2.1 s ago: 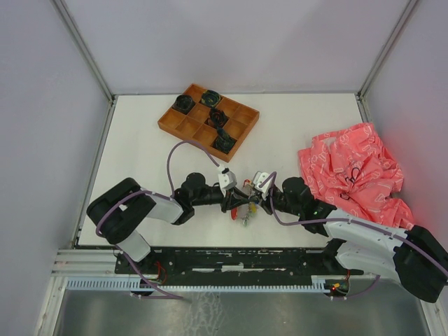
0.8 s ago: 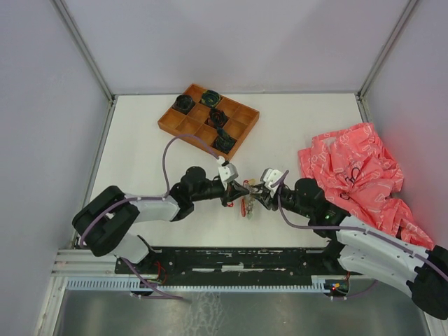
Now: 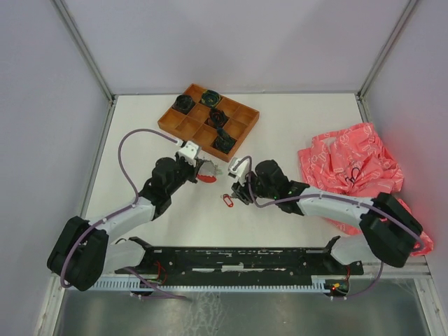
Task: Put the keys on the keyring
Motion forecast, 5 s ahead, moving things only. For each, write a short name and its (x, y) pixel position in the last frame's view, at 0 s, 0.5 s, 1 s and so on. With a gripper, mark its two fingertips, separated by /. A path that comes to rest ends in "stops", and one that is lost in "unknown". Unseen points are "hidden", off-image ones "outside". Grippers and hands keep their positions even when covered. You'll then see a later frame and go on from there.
keyring with bunch of colored tagged keys: (208, 171) (202, 177) (200, 180) (212, 190) (222, 203) (225, 207) (225, 207) (225, 207) (223, 204) stops
key with red tag: (228, 200) (229, 201) (230, 202) (244, 204) (251, 209) (253, 210) (253, 210) (254, 208) (256, 201) (255, 198) (256, 198)
robot's left gripper: (203, 160)/(203, 160) (195, 167)/(195, 167) (195, 167)/(195, 167) (210, 178)/(210, 178) (228, 200)/(228, 200) (228, 201)/(228, 201) (228, 202)/(228, 202) (227, 201)/(227, 201) (225, 199)/(225, 199) stops
robot's right gripper: (232, 195)/(236, 186) (219, 200)/(222, 193) (223, 196)/(224, 194) (244, 196)/(244, 196) (255, 204)/(255, 204) (255, 204)/(258, 203) (256, 207)/(258, 206) (256, 203)/(256, 203) (257, 193)/(257, 193) (254, 188)/(254, 188) (250, 182)/(256, 179)

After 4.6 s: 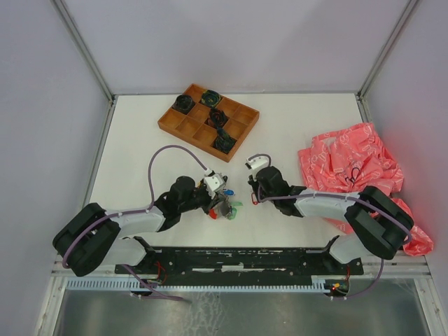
key with red tag: (255, 198) (256, 197) (256, 197) (257, 197) (258, 197) (257, 200) (248, 200) (242, 204) (238, 207) stops
robot's left gripper: (225, 197)/(225, 197) (224, 196)/(224, 196) (223, 194)/(223, 194) (223, 194)/(223, 194) (222, 194)/(222, 194) (224, 198)/(224, 198) (227, 200)/(227, 200) (230, 202)/(230, 202) (229, 207)/(229, 207) stops
robot's right gripper: (254, 189)/(255, 188) (247, 181)/(253, 177) (248, 192)/(252, 189) (252, 191)/(255, 190) (256, 189)/(256, 189) (258, 192)/(258, 192) (248, 197)/(248, 197) (240, 200)/(240, 200) (237, 206)/(237, 206) stops

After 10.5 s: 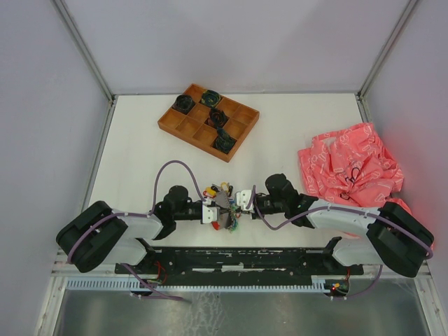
key with red tag: (237, 212) (237, 212) (237, 212) (237, 212) (237, 212) (236, 212) (236, 213) (251, 207) hidden hidden (262, 198)
robot's right gripper: (235, 212)/(235, 212) (235, 210)/(235, 210) (235, 211)/(235, 211) (235, 211)/(235, 211) (235, 211)/(235, 211) (231, 210)/(231, 210) (229, 209)/(229, 209) (245, 201)/(245, 201) (253, 194)/(253, 194) (252, 193)/(255, 192) (249, 193)/(257, 187)

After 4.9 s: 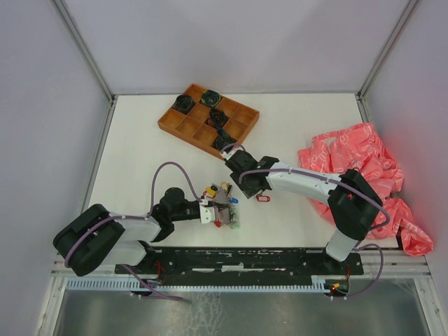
robot's right gripper: (249, 192)/(256, 186) (252, 199)/(256, 195) (255, 196)/(255, 196) (255, 196)/(255, 196) (252, 192)/(252, 192) (251, 189)/(252, 189) (248, 181)/(254, 178) (251, 192)/(257, 190) stops

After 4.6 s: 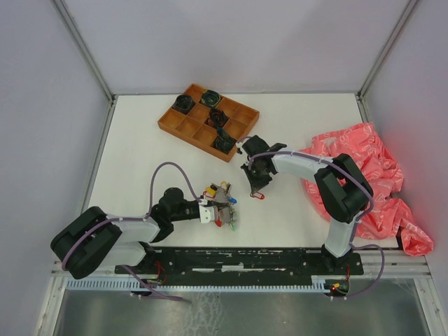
key with red tag: (258, 195) (258, 195) (249, 199) (240, 208) hidden hidden hidden hidden hidden hidden hidden
robot's right gripper: (253, 191)/(254, 191) (254, 191)/(254, 191) (249, 196)/(249, 196) (239, 206)/(239, 206) (238, 204)/(238, 204) (237, 208)/(237, 208) stops

